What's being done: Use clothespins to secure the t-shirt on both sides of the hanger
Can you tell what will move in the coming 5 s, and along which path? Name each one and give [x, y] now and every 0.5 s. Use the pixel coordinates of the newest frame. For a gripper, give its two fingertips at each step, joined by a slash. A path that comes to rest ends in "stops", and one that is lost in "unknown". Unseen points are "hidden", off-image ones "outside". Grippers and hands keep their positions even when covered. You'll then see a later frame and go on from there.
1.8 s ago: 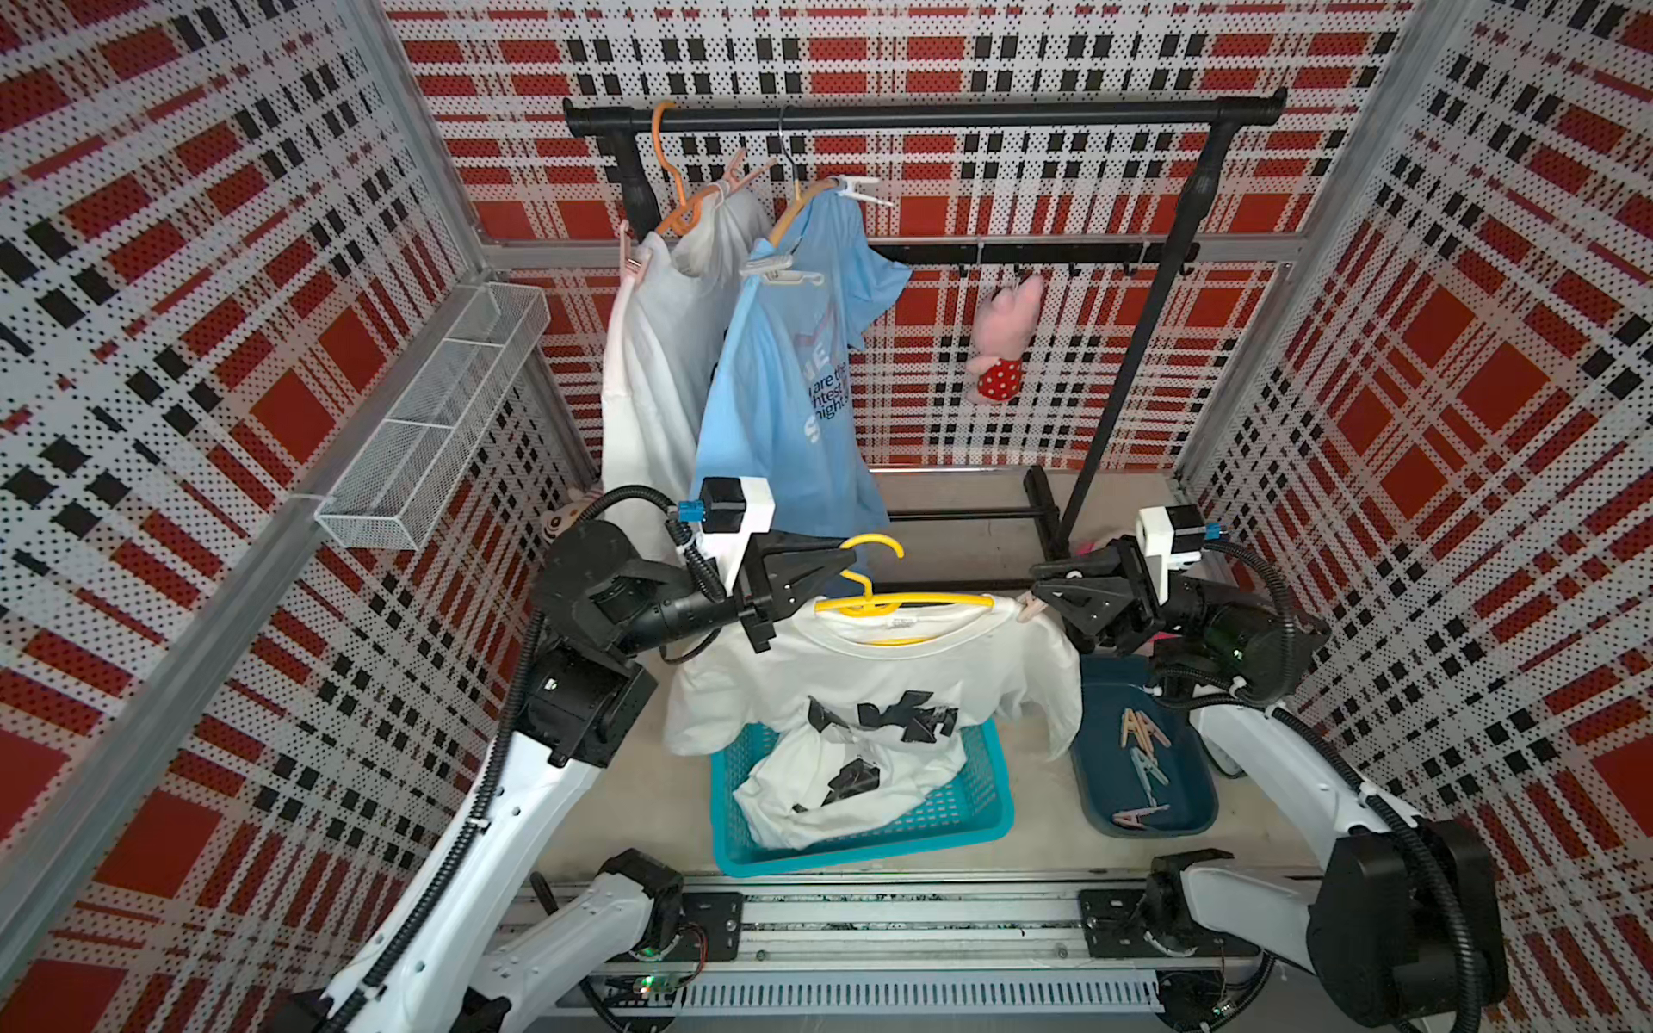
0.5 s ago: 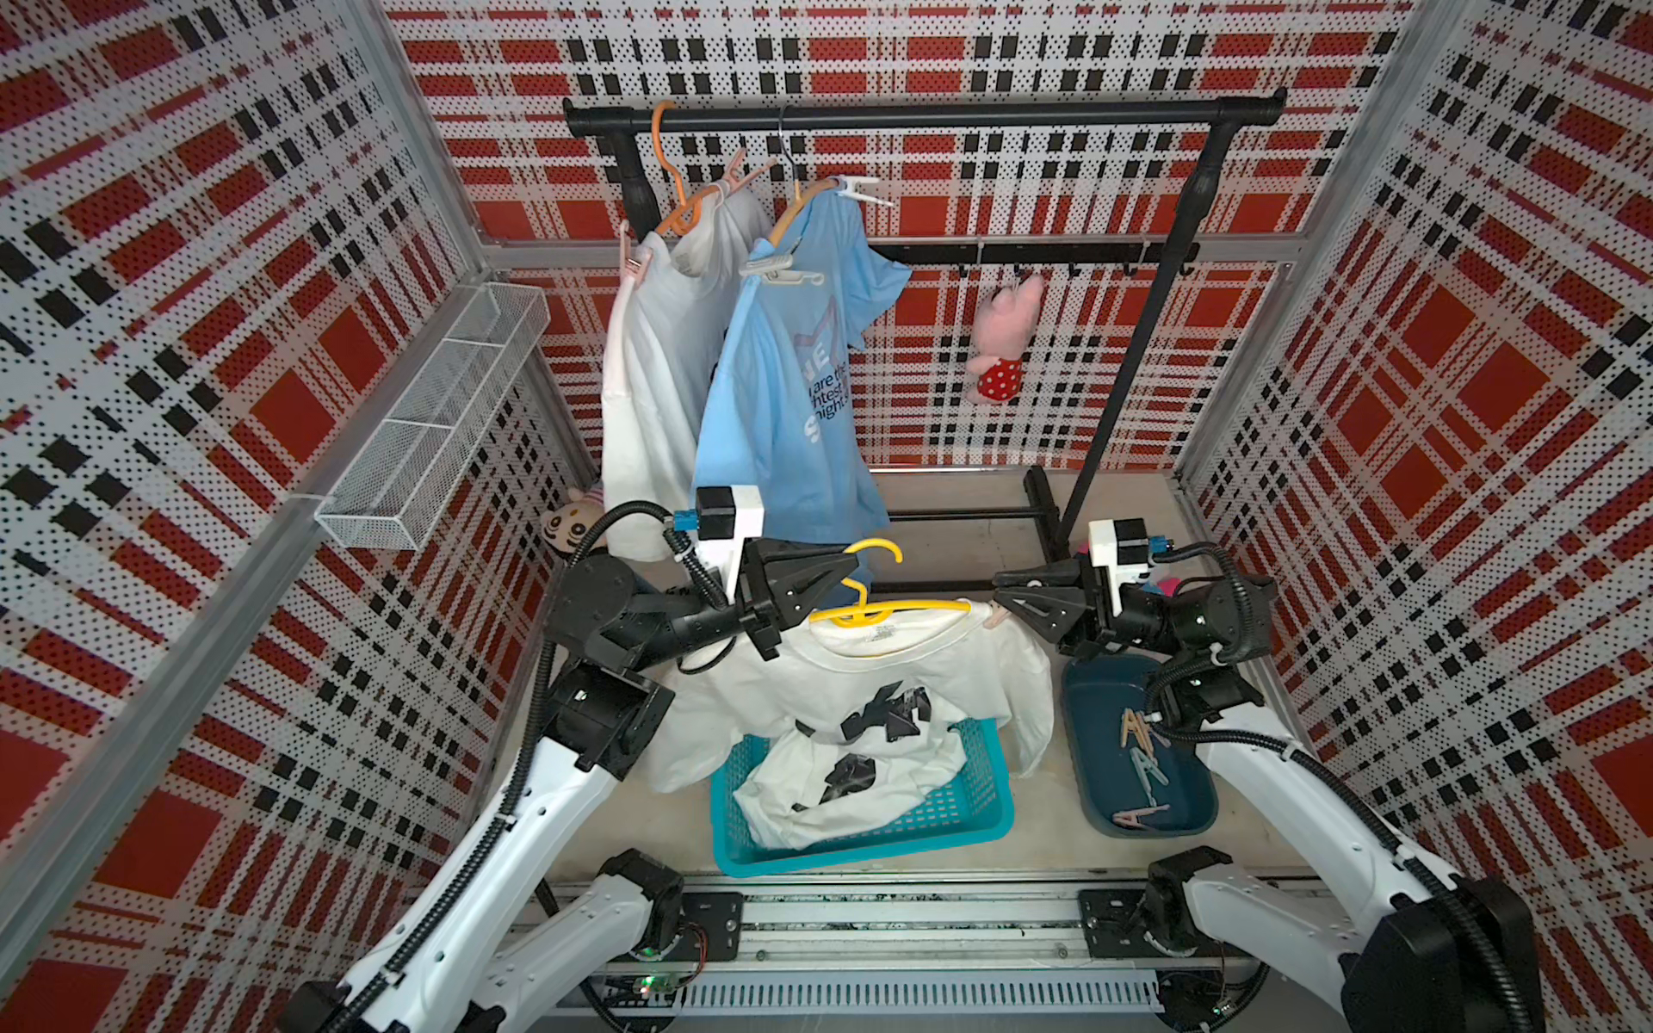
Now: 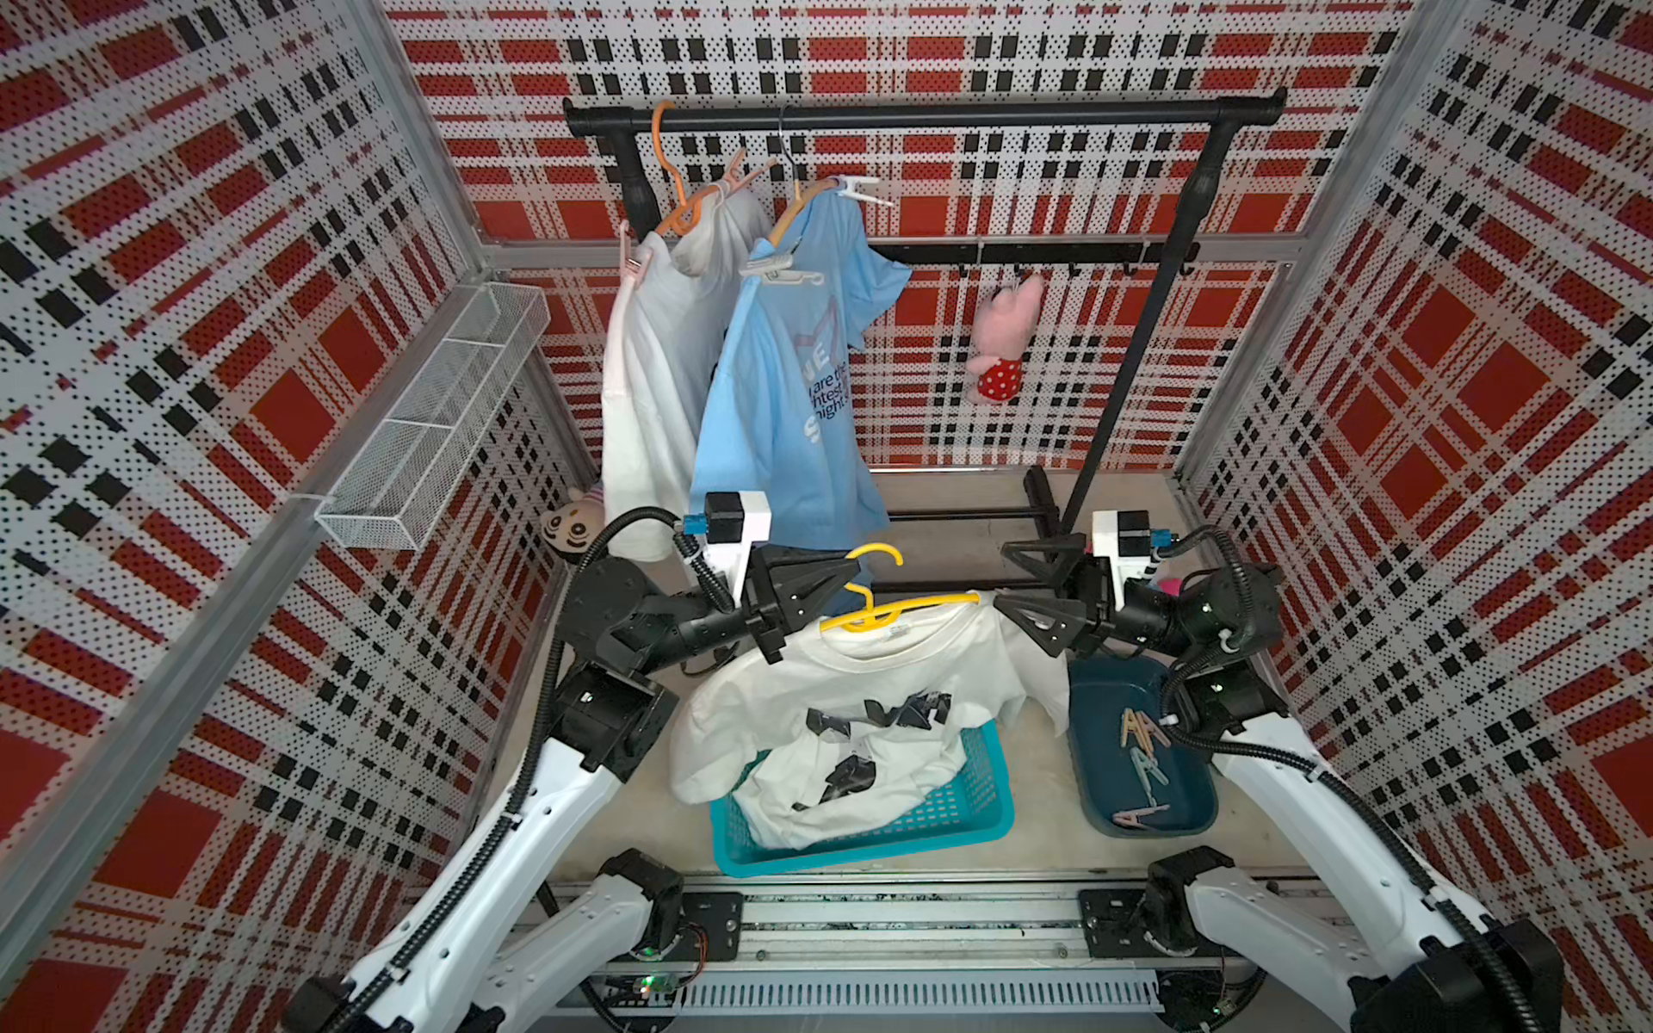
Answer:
white printed t-shirt: [865, 713] [891, 723] [883, 726] [872, 728] [867, 740] [865, 754] stops
yellow plastic hanger: [881, 602] [896, 617] [892, 619] [885, 621] [879, 647] [869, 683] [859, 688] stops
pale pink clothespin: [1000, 604] [1028, 620] [1016, 621] [1006, 622] [994, 651] [970, 681] stops
light orange clothespin: [1131, 731] [1131, 731] [1131, 731] [1131, 731] [1131, 731] [1131, 731] hidden hidden hidden hidden [1069, 578]
robot's left gripper: [853, 556]/[856, 563] [858, 564]/[861, 569] [856, 563]/[859, 569] [855, 569]/[859, 573] [852, 589]/[855, 593] [847, 631]/[850, 632] [828, 630]/[839, 636] [790, 613]/[821, 627] [773, 600]/[807, 615] [762, 578]/[799, 597] [864, 572]/[904, 605]
robot's right gripper: [997, 597]/[1005, 549] [1017, 603]/[1035, 541] [979, 628]/[996, 573] [982, 632]/[1011, 575] [1055, 562]/[1096, 554] [1096, 662]/[1122, 680] [1116, 708]/[1134, 725] [1124, 726]/[1137, 741] [1122, 719]/[1128, 726] [1117, 683]/[1120, 685] [1060, 596]/[1063, 594]

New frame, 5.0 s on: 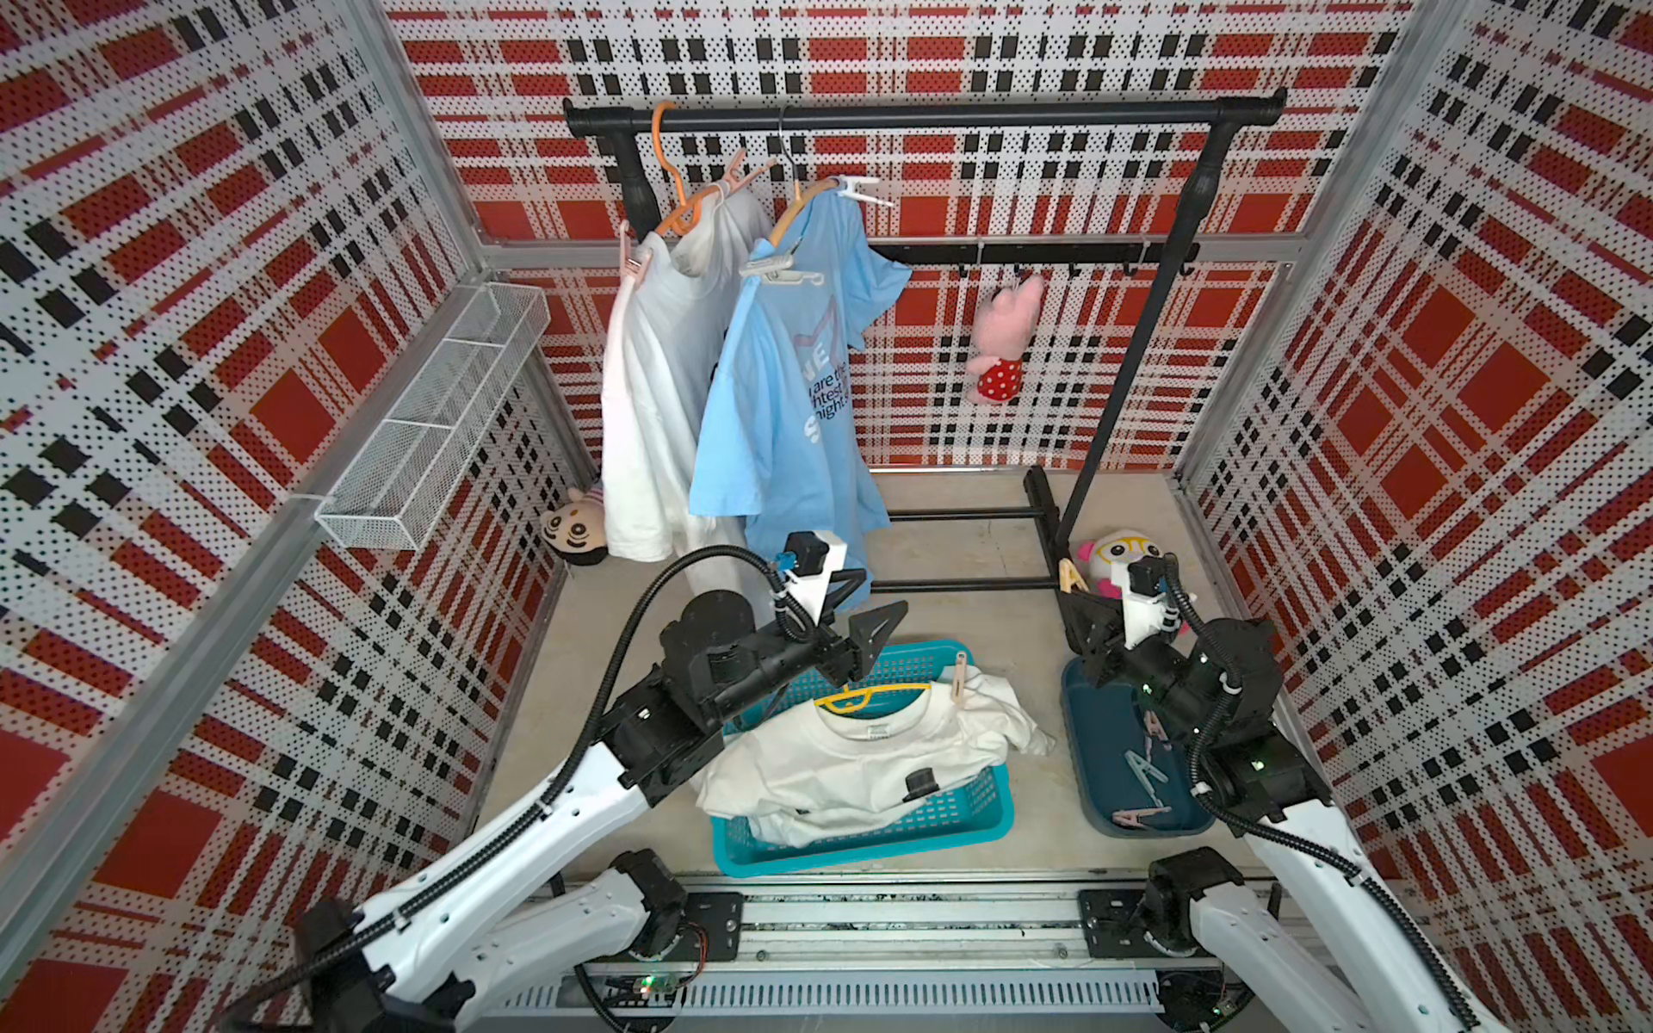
light orange clothespin: [1069, 578] [1048, 586] [1026, 593] [1006, 602] [973, 592] [937, 576] [901, 560] [906, 560] stops
robot's left gripper: [864, 572]/[904, 605] [952, 595]/[987, 632] [971, 613]/[1001, 651] [980, 610]/[1001, 640] [974, 616]/[990, 637] [970, 614]/[977, 624] [884, 579]/[893, 588] [870, 551]/[880, 560] [893, 564]/[903, 574] stops
robot's right gripper: [1060, 596]/[1063, 594] [1033, 593]/[1035, 590] [1024, 611]/[1025, 608] [999, 621]/[1000, 618] [1000, 626]/[1000, 622] [995, 655]/[1001, 599] [1001, 596]/[1061, 544] [945, 527]/[953, 526] [916, 535]/[924, 540] [907, 540]/[913, 543] [907, 539]/[911, 541]

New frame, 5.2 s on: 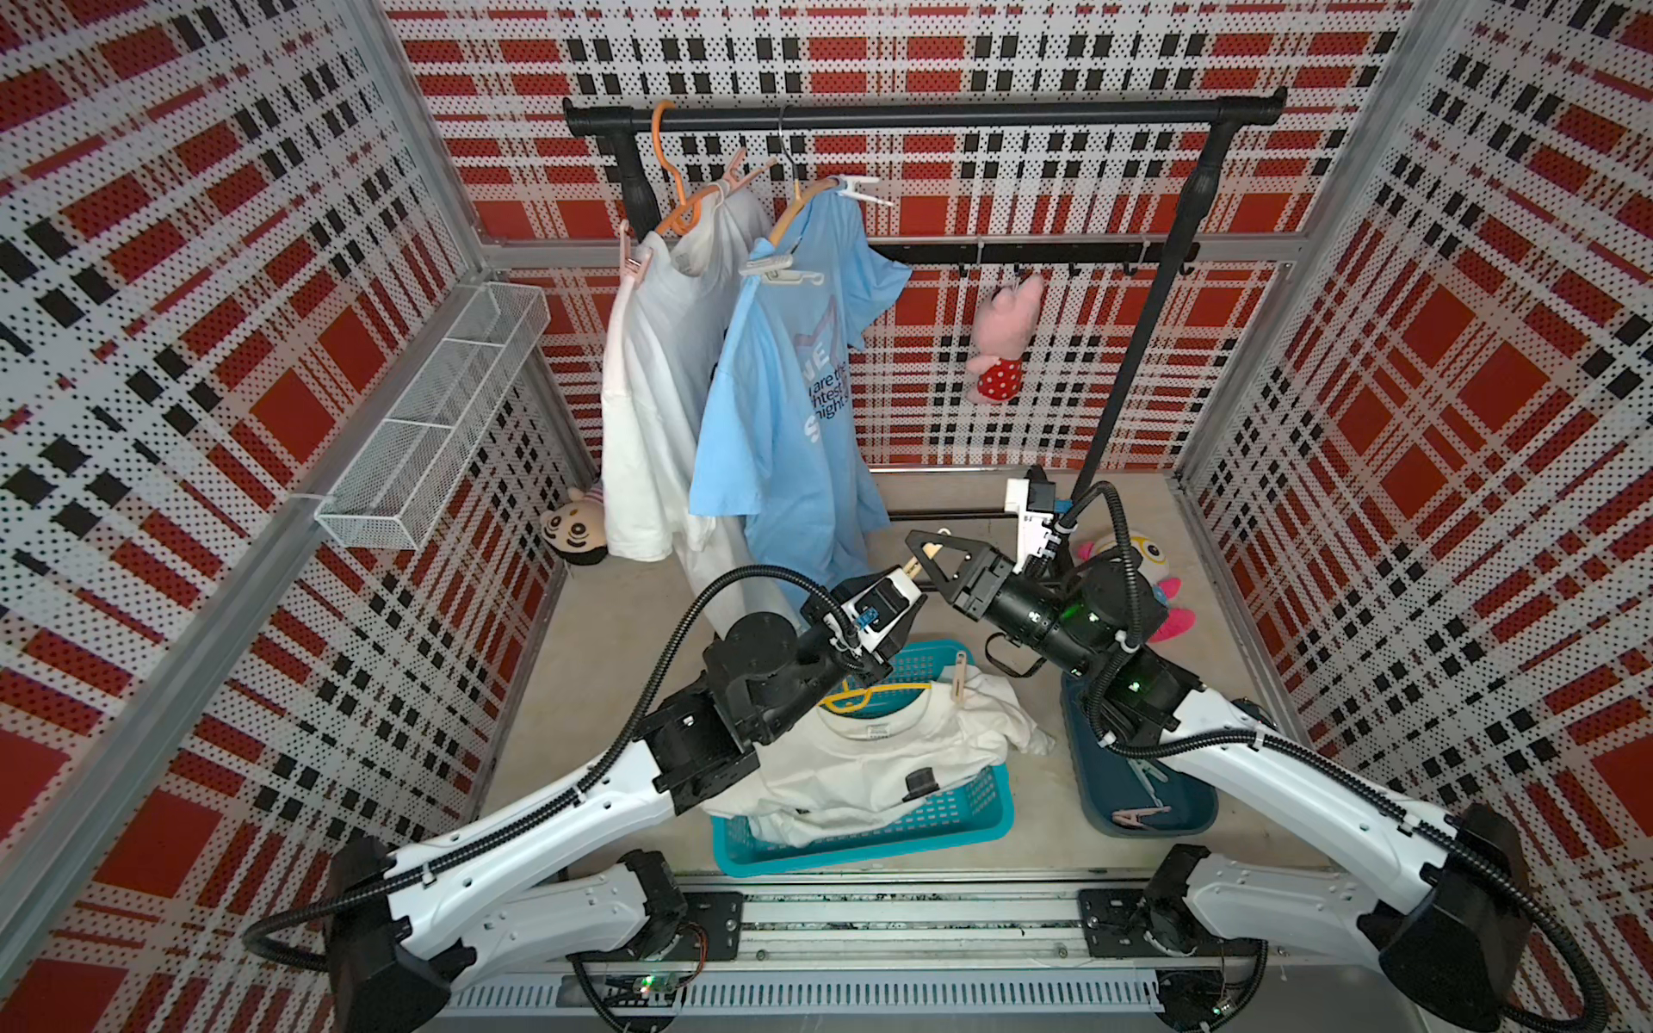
white printed t-shirt: [863, 757] [863, 757] [863, 757] [863, 757] [863, 757] [863, 757] [861, 757] [863, 752] [871, 732] [882, 714] [887, 709]
yellow plastic hanger: [855, 692] [855, 692] [855, 692] [855, 692] [855, 692] [855, 692] [855, 694] [857, 679] [885, 644] [919, 624] [934, 620]
pale pink clothespin: [961, 674] [961, 674] [961, 674] [961, 674] [961, 674] [961, 674] [962, 677] [968, 681] [1002, 676] [1037, 682] [1045, 682]
light orange clothespin: [917, 563] [944, 556] [964, 553] [951, 573] [943, 578] [937, 580] [932, 584] [925, 572] [899, 530] [877, 535] [867, 556]
robot's left gripper: [899, 570]/[924, 600] [835, 579]/[875, 626] [779, 639]/[805, 674] [738, 714]/[759, 745] [736, 722]/[753, 750] [743, 721]/[758, 747] [746, 730]/[756, 747] [746, 718]/[750, 725] [770, 623]/[773, 630] [808, 594]/[810, 601] [825, 570]/[826, 576]
robot's right gripper: [909, 538]/[912, 540] [934, 537]/[940, 537] [961, 529]/[968, 528] [947, 548]/[954, 545] [941, 551]/[947, 548] [933, 553]/[939, 550] [924, 560]/[931, 556] [920, 559]/[926, 554] [884, 488]/[890, 482] [852, 512]/[857, 506] [843, 533]/[848, 526]

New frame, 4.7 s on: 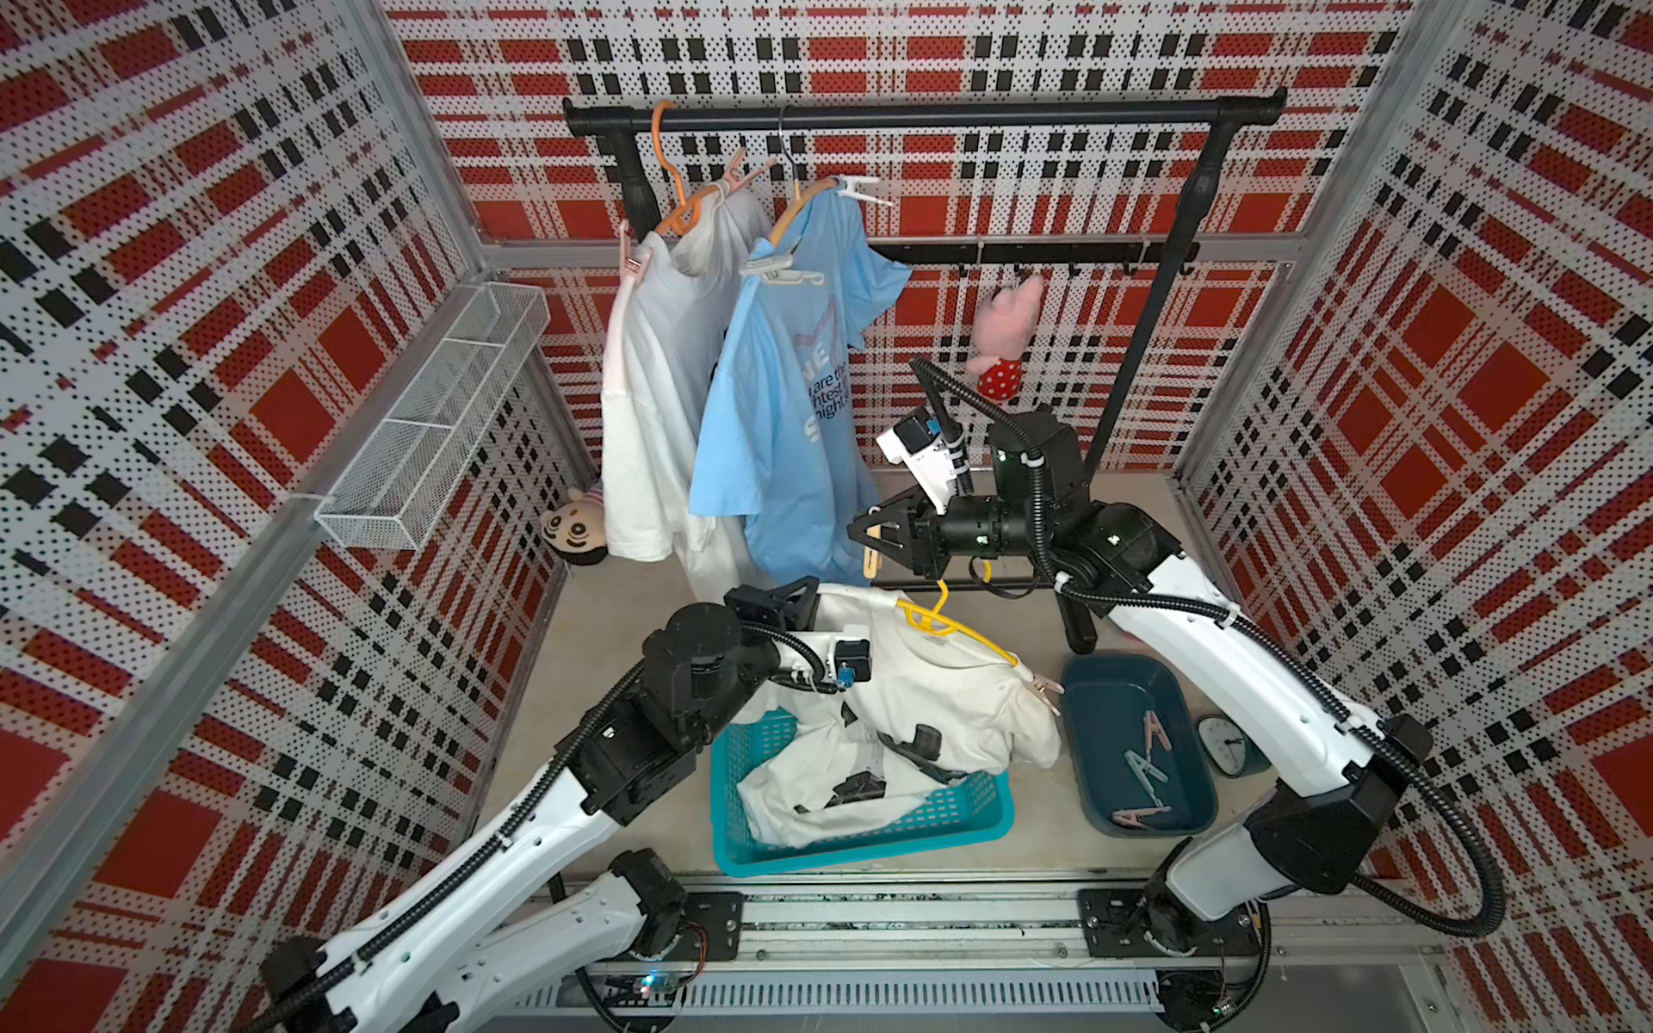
yellow plastic hanger: [930, 622] [937, 619] [938, 614] [945, 613] [962, 617] [968, 617] [965, 615] [962, 615] [958, 615] [954, 616] [932, 623]
pale pink clothespin: [1046, 690] [1044, 677] [1042, 666] [1053, 663] [1081, 674] [1089, 672] [1086, 667] [1077, 670] [1069, 672] [1062, 677] [1024, 675]
light orange clothespin: [873, 553] [864, 558] [857, 562] [856, 574] [860, 591] [860, 591] [860, 588] [859, 582] [858, 577] [859, 575] [846, 578]
robot's right gripper: [851, 530]/[856, 524] [837, 538]/[842, 530] [831, 538]/[835, 530] [832, 557]/[836, 546] [843, 568]/[846, 555] [846, 569]/[849, 557] [842, 574]/[850, 546] [844, 581]/[859, 538] [846, 582]/[860, 542] [844, 596]/[861, 554] [852, 596]/[879, 539]

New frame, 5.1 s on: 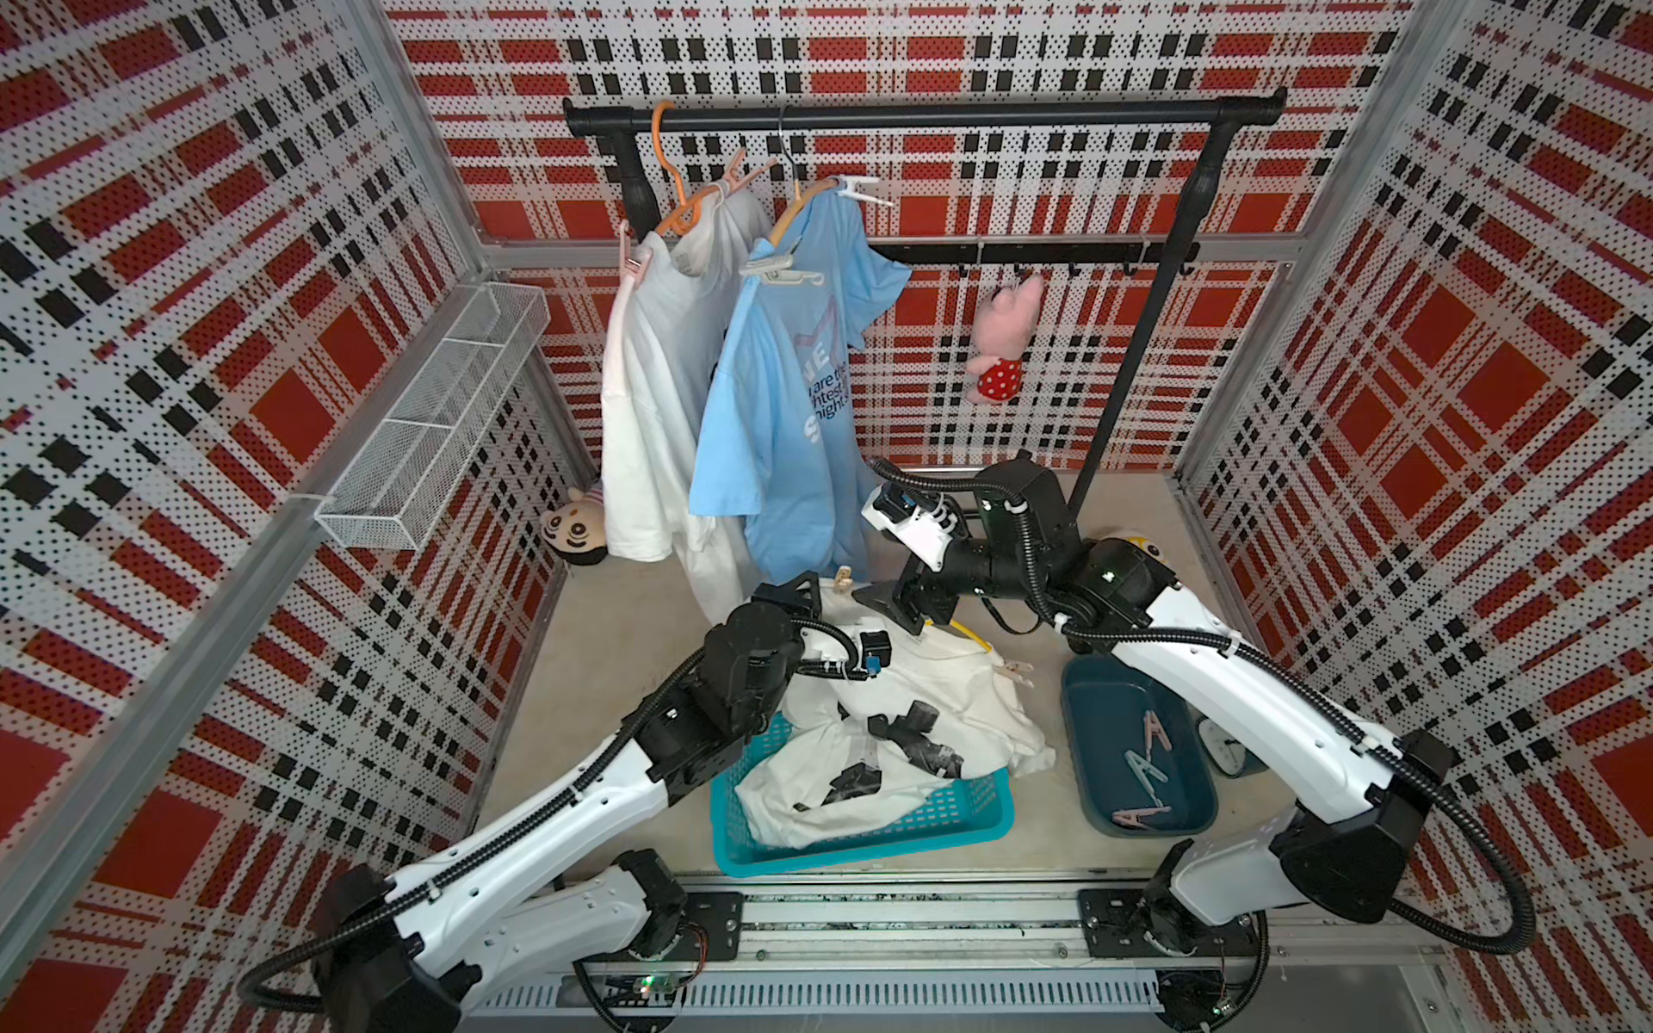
white printed t-shirt: [883, 713] [881, 710] [881, 708] [881, 706] [894, 689] [915, 661] [917, 651] [914, 660] [912, 668] stops
yellow plastic hanger: [927, 625] [917, 615] [915, 608] [913, 602] [930, 577] [960, 539] [990, 544] [989, 552] [977, 557] [964, 554] [949, 560]
pale pink clothespin: [1015, 674] [1007, 671] [1009, 663] [1012, 654] [1037, 634] [1079, 605] [1118, 618] [1121, 620] [1106, 603] [1088, 553] [1072, 546]
light orange clothespin: [842, 578] [834, 576] [831, 576] [828, 576] [845, 551] [875, 509] [888, 513] [879, 536] [866, 552] [859, 589] [845, 606]
robot's left gripper: [812, 577]/[812, 582] [802, 574]/[802, 580] [791, 573]/[792, 578] [793, 576]/[794, 582] [798, 567]/[799, 572] [800, 534]/[829, 585] [776, 465]/[827, 537] [829, 503]/[851, 569] [842, 520]/[856, 564] [852, 568]/[857, 586] [837, 596]/[842, 607]
robot's right gripper: [855, 596]/[883, 537] [870, 567]/[909, 513] [947, 543]/[996, 516] [928, 545]/[962, 529] [943, 509]/[949, 506] [983, 486]/[989, 482] [1022, 499]/[1028, 494] [1023, 517]/[1029, 511] [1005, 522]/[1009, 515] [982, 486]/[987, 480] [953, 483]/[974, 460]

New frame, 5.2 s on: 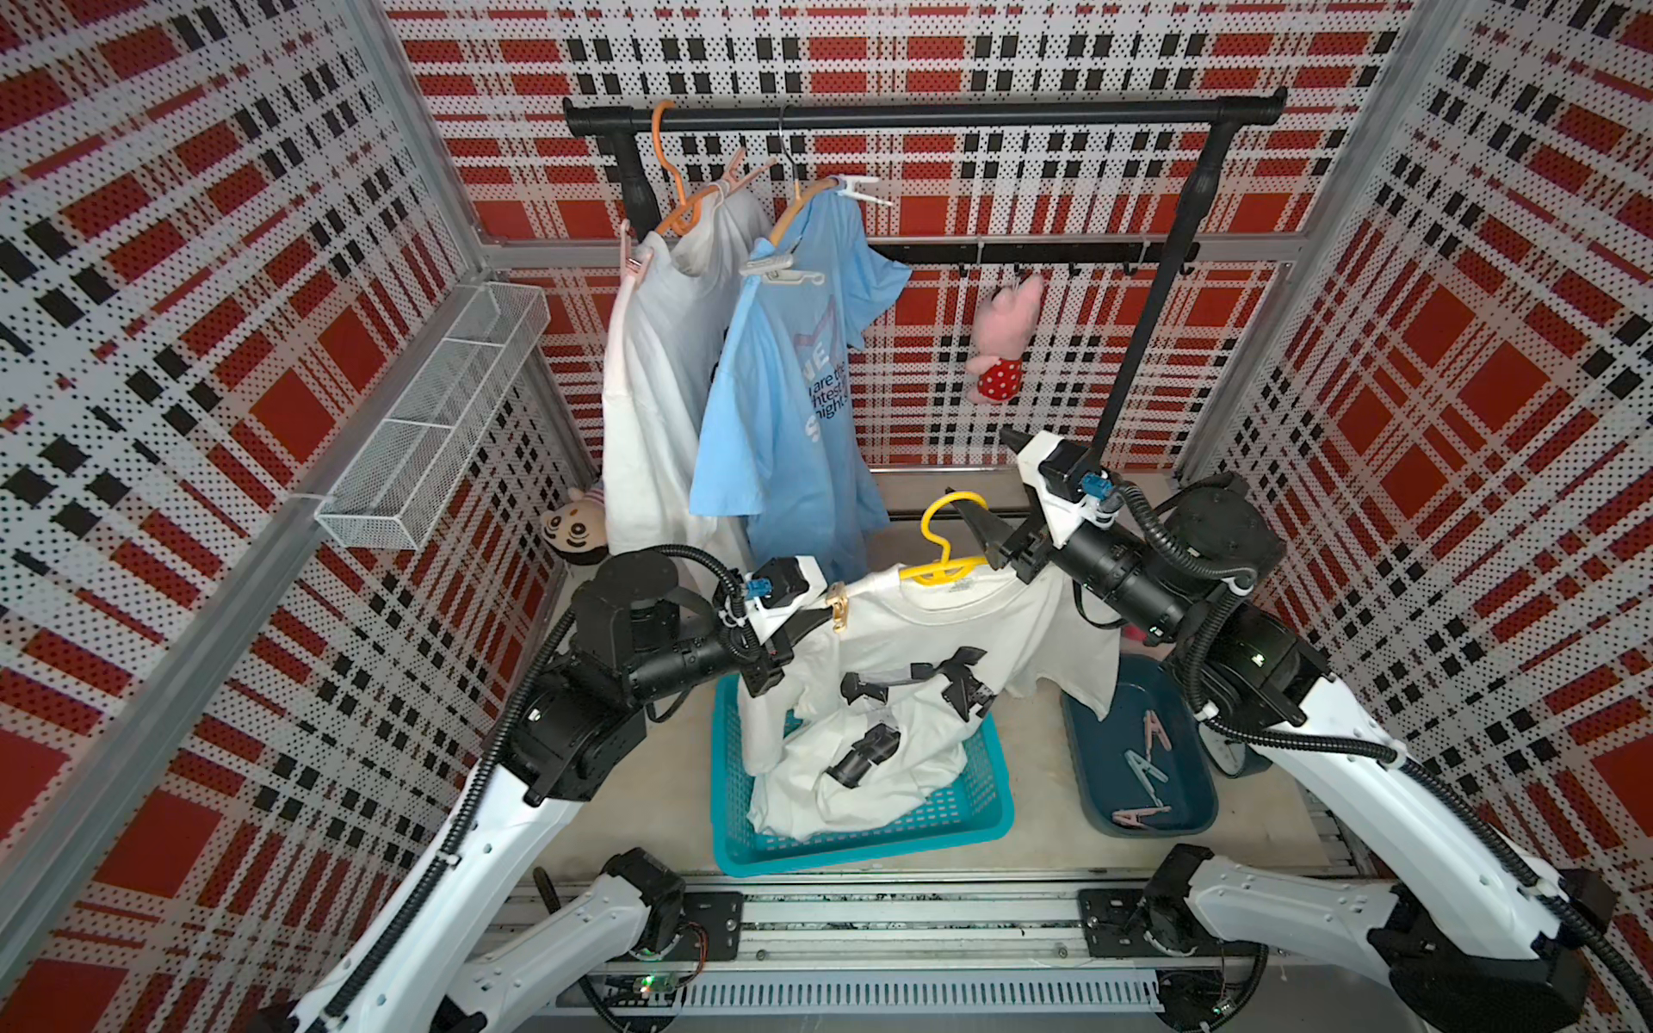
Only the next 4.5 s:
white printed t-shirt: [909, 679] [905, 628] [902, 588] [900, 557] [947, 510] [1028, 452] [961, 387] [939, 355] stops
yellow plastic hanger: [945, 566] [932, 483] [914, 426] [892, 387] [935, 351] [1020, 315] [966, 243] [916, 204] [917, 190] [922, 191]
pale pink clothespin: [1067, 550] [1072, 463] [1063, 397] [1044, 344] [1074, 303] [1136, 271] [1049, 178] [984, 139] [981, 126] [984, 124]
light orange clothespin: [839, 612] [819, 540] [795, 493] [768, 462] [820, 425] [925, 385] [907, 320] [876, 281] [879, 268] [885, 266]
robot's left gripper: [833, 598]/[839, 609] [821, 544]/[829, 554] [805, 491]/[814, 500] [779, 473]/[789, 482] [788, 443]/[799, 451] [912, 409]/[924, 414] [892, 347]/[905, 350] [856, 309]/[869, 311] [869, 296]/[881, 297] [867, 290]/[879, 290]
robot's right gripper: [951, 489]/[1002, 435] [1030, 504]/[1102, 426] [1021, 625]/[1078, 573] [916, 674]/[953, 628] [913, 593]/[914, 592] [1001, 453]/[1002, 453] [971, 423]/[973, 423] [954, 400]/[956, 400] stops

